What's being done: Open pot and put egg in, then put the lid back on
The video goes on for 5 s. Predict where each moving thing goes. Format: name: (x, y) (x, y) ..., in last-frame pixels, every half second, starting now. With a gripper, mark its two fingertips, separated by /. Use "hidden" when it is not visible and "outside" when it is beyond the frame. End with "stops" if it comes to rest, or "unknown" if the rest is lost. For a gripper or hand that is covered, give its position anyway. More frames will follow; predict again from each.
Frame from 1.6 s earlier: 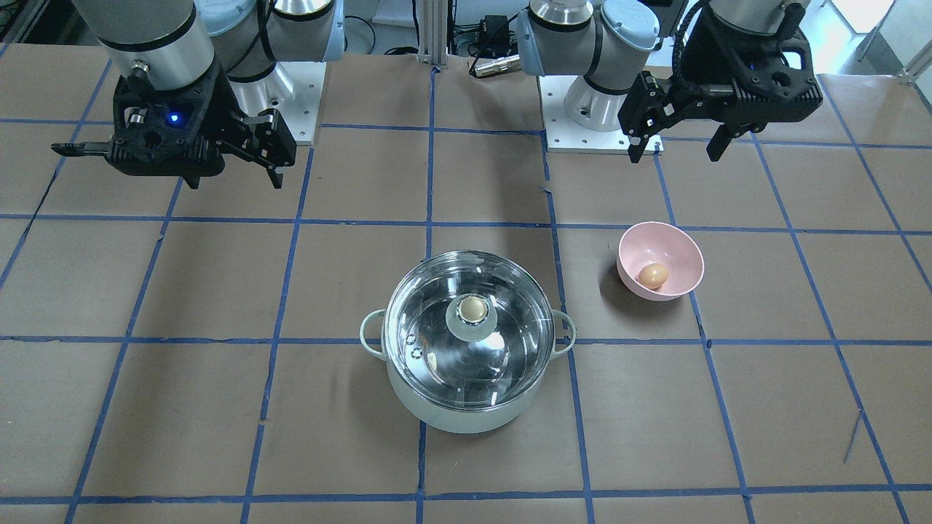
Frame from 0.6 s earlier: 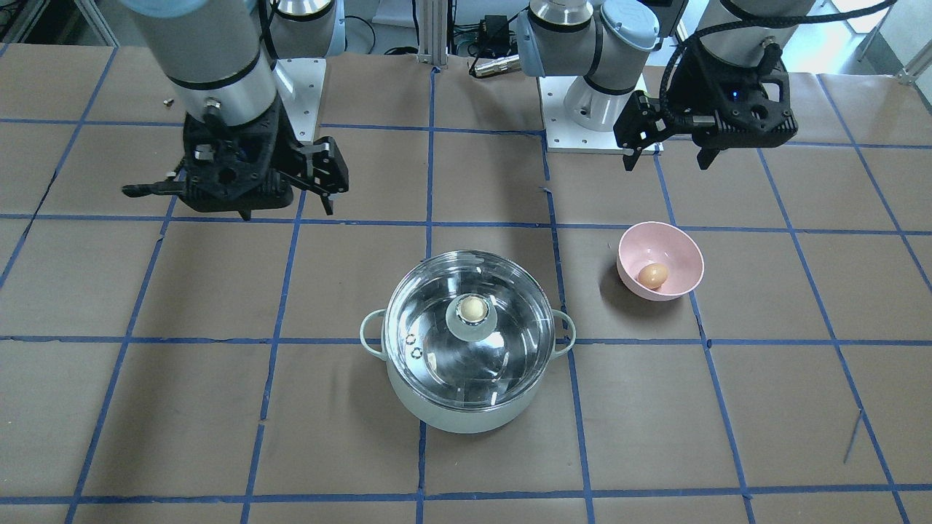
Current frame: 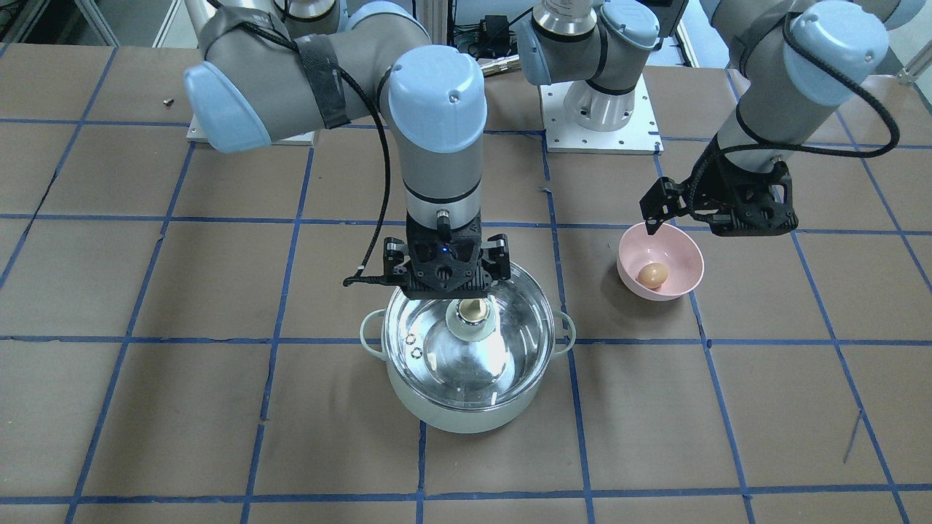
glass pot lid: (469, 329) (469, 329) (468, 329) (425, 301) (381, 274) (339, 250) (305, 243) (272, 236) (240, 228) stops
robot's left gripper: (709, 228)/(651, 229) (712, 243)/(660, 241) (698, 253)/(649, 251) (683, 253)/(635, 247) (678, 257)/(630, 246) (678, 261)/(631, 247) (678, 270)/(632, 253) stops
robot's right gripper: (476, 290)/(410, 291) (502, 306)/(438, 308) (502, 310)/(443, 311) (491, 312)/(457, 313) (463, 287)/(428, 286) (328, 224)/(288, 224) (257, 206)/(216, 207) (254, 212)/(212, 213) (256, 202)/(214, 203) stops

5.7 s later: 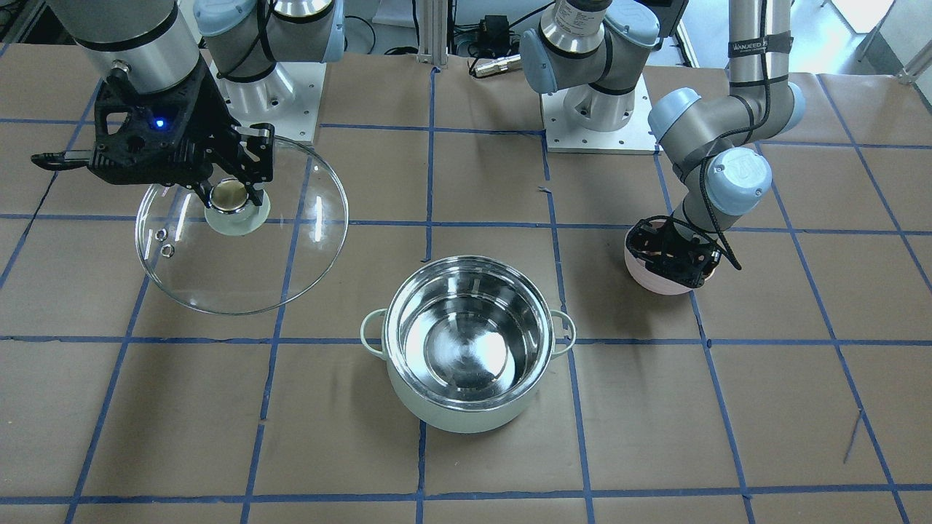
brown egg: hidden hidden hidden hidden hidden (670, 279) (664, 275) (613, 292) (549, 317) (516, 338) (513, 356)
robot's left gripper: (678, 273)/(635, 255) (674, 274)/(636, 259) (665, 273)/(641, 263) (664, 273)/(642, 264) (667, 275)/(644, 266) (683, 282)/(658, 274) (680, 279)/(651, 273) (611, 291)/(580, 289) (546, 327)/(515, 326) (522, 329)/(492, 328) (534, 330)/(484, 327)

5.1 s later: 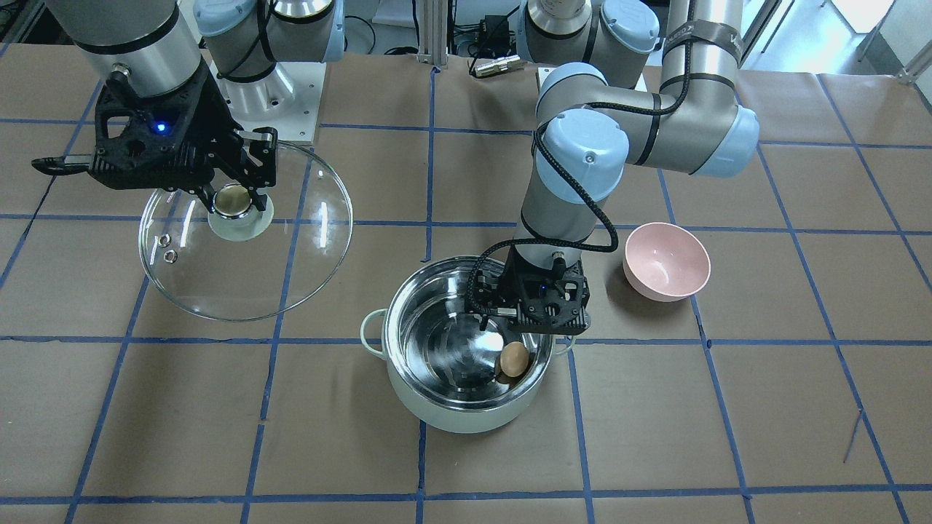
glass pot lid: (246, 231) (329, 266) (412, 301) (447, 315) (464, 323) (469, 326) stops
robot's left gripper: (544, 330)/(486, 327) (629, 288)/(564, 285) (699, 186)/(628, 180) (694, 160)/(623, 154) (708, 159)/(635, 154) (712, 155)/(639, 154) (710, 156)/(638, 155) stops
robot's right gripper: (260, 204)/(218, 205) (296, 230)/(254, 233) (432, 279)/(394, 279) (480, 298)/(444, 297) (489, 303)/(454, 303) (488, 304)/(454, 306) (487, 306)/(453, 308) (488, 309)/(454, 311) (488, 309)/(454, 311) (497, 305)/(435, 308) (408, 273)/(334, 277)

